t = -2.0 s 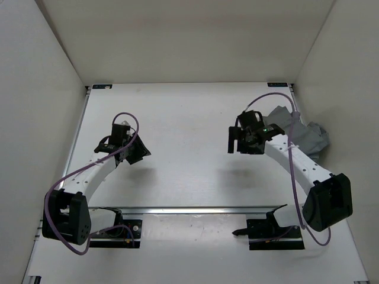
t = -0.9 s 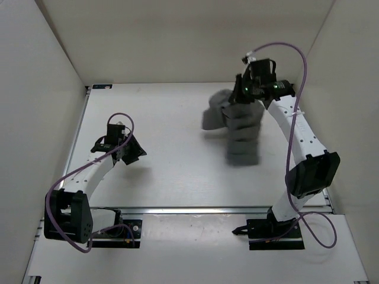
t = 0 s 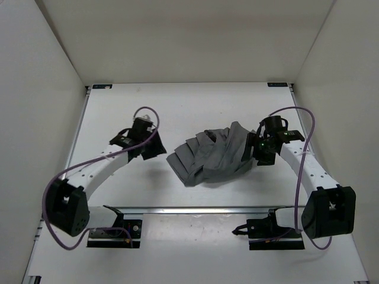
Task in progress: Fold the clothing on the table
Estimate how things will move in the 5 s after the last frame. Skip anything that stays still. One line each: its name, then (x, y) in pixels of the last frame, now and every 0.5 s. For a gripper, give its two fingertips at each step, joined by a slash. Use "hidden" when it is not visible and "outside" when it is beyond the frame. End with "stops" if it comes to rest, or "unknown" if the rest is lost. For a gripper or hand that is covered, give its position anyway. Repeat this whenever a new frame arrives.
grey pleated skirt: (213, 155) (211, 155) (205, 150) (193, 159) (189, 165) (188, 165) (182, 126) (177, 91) (185, 136) (190, 159) (192, 146)
robot's left gripper: (156, 155)/(166, 151) (185, 172)/(197, 168) (173, 161)/(173, 161) (155, 153)/(164, 149) (145, 179)/(157, 175) (151, 195)/(164, 193) (168, 171)/(168, 171) (149, 103)/(149, 103) (152, 181)/(152, 181) (143, 188)/(156, 185) (160, 191)/(160, 191)
robot's right gripper: (243, 160)/(256, 163) (220, 163)/(234, 167) (238, 163)/(238, 163) (232, 161)/(240, 163) (222, 177)/(232, 179) (228, 188)/(238, 189) (221, 173)/(221, 173) (218, 96)/(218, 96) (228, 181)/(228, 181) (232, 187)/(232, 187) (228, 183)/(228, 183)

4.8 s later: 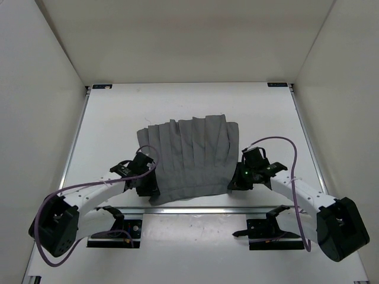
grey pleated skirt: (190, 159) (195, 115) (192, 153) (196, 161) (203, 144) (205, 134) (202, 131) (209, 130) (210, 136) (198, 134) (199, 135)
robot's left gripper: (152, 195)/(160, 193) (167, 119)/(167, 119) (154, 185)/(154, 185) (154, 191)/(154, 191) (154, 175)/(154, 175) (153, 124)/(161, 116) (150, 152)/(160, 144) (164, 144)/(164, 144) (183, 158)/(183, 158) (177, 159)/(177, 159) (160, 153)/(166, 147)
robot's right gripper: (229, 188)/(229, 188) (227, 111)/(227, 111) (231, 178)/(231, 178) (231, 192)/(231, 192) (233, 177)/(233, 177) (237, 121)/(244, 124) (240, 151)/(249, 157) (254, 145)/(254, 145) (240, 122)/(240, 122) (182, 154)/(182, 154) (186, 152)/(186, 152)

